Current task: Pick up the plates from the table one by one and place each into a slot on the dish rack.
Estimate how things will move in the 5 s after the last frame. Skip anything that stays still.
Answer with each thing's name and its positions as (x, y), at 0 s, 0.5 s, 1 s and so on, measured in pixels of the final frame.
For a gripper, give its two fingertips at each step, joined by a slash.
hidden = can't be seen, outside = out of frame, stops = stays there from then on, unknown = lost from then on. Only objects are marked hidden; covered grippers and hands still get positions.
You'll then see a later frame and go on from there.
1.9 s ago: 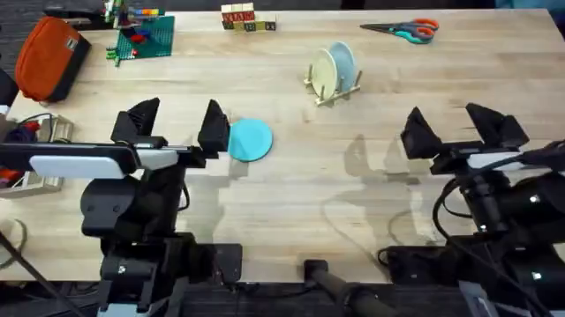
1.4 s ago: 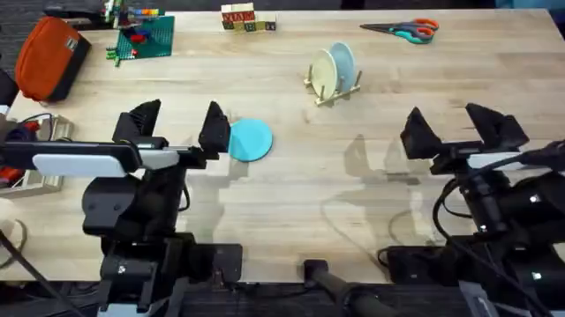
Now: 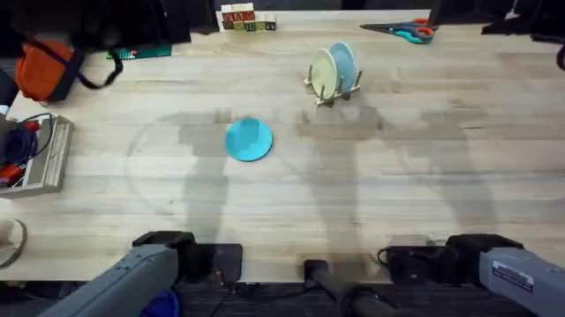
robot's left gripper: (145, 35)/(202, 24) (168, 34)/(220, 22) (167, 56)/(206, 30) (189, 65)/(223, 48) (206, 57)/(206, 57) (209, 57)/(209, 57) (216, 64)/(216, 64) (217, 65)/(217, 65) (219, 77)/(219, 77) (225, 93)/(225, 92) (227, 108)/(227, 108)

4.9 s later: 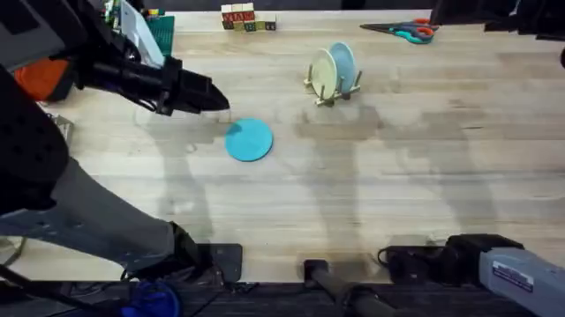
robot's left gripper: (226, 103)/(226, 103) (232, 124)/(232, 124) (230, 129)/(230, 129) (231, 132)/(231, 132) (235, 140)/(235, 140) stops
robot's right gripper: (437, 19)/(489, 25) (437, 19)/(489, 25) (437, 19)/(489, 25) (437, 19)/(489, 25) (437, 19)/(489, 25) (437, 19)/(489, 25) (428, 18)/(476, 28) (398, 42)/(438, 71) (380, 53)/(419, 86) (371, 63)/(412, 89) (307, 88)/(347, 101)

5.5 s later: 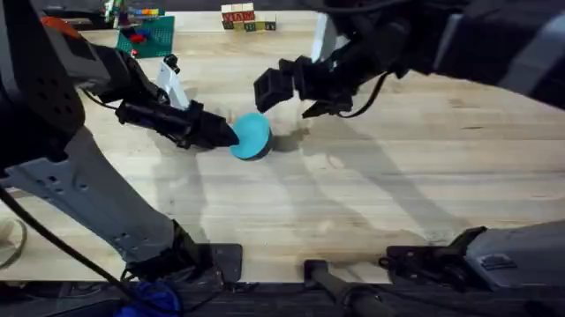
teal plate: (249, 136) (249, 136) (249, 136) (249, 136) (249, 136) (249, 136) (248, 135) (246, 134) (245, 132) (248, 125) (251, 111)
robot's left gripper: (236, 140)/(236, 140) (236, 140)/(236, 140) (236, 140)/(236, 140) (236, 140)/(236, 140) (236, 140)/(236, 140) (236, 140)/(236, 140) (236, 140)/(236, 140) (235, 139)/(235, 139) (231, 134)/(231, 134) (205, 119)/(205, 119) (171, 108)/(171, 108)
robot's right gripper: (266, 108)/(305, 113) (250, 125)/(287, 126) (241, 137)/(277, 137) (234, 130)/(270, 132) (237, 132)/(269, 137) (246, 131)/(267, 135) (257, 131)/(259, 131) (256, 129)/(256, 129) (253, 126)/(254, 126) (256, 118)/(256, 118) (256, 107)/(256, 106)

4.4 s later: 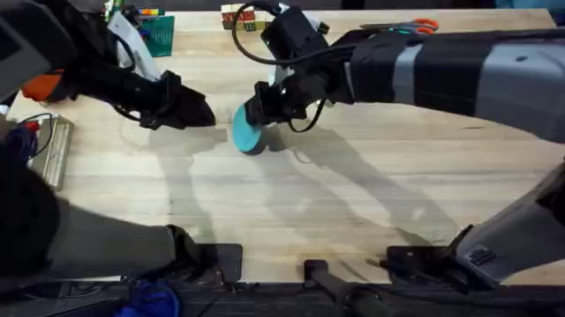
teal plate: (247, 127) (251, 116) (252, 92) (277, 45) (320, 9) (381, 0) (423, 0) (421, 0) (412, 0) (402, 1) (393, 5)
robot's left gripper: (211, 120)/(211, 120) (175, 111)/(175, 111) (149, 118)/(189, 98) stops
robot's right gripper: (255, 121)/(255, 121) (257, 110)/(257, 110) (259, 86)/(259, 86) (284, 42)/(284, 42) outside outside outside outside outside outside outside

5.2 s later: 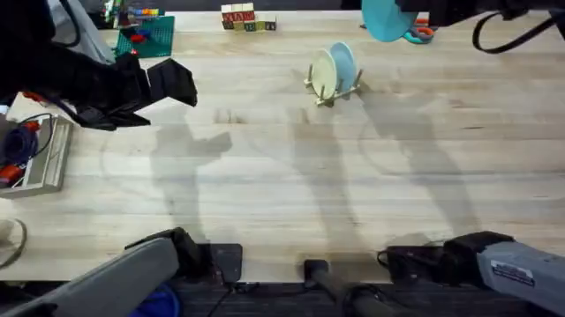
teal plate: (390, 7) (371, 18) (364, 24) (359, 31) (352, 46) (342, 55) (340, 62) (337, 67) (334, 70) stops
robot's right gripper: outside (383, 7)/(383, 7) (375, 17)/(375, 17) (369, 26)/(369, 26) (361, 41)/(361, 41) (349, 49)/(349, 49) (346, 55)/(346, 55) (343, 59)/(345, 58) (342, 59)/(346, 57) (340, 55)/(347, 53) (348, 29)/(378, 20)

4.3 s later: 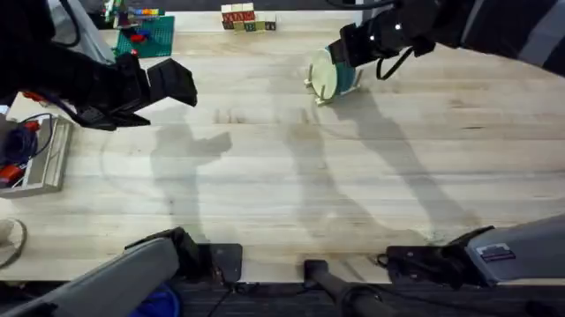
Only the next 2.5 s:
robot's left gripper: (148, 118)/(189, 99) (148, 118)/(189, 99) (148, 118)/(189, 99) (148, 118)/(189, 99) (152, 132)/(193, 112) (158, 172)/(201, 148)
robot's right gripper: (341, 55)/(346, 54) (343, 42)/(361, 37) (359, 3)/outside (379, 22)/(439, 1) (419, 76)/(483, 57) (421, 85)/(483, 67)

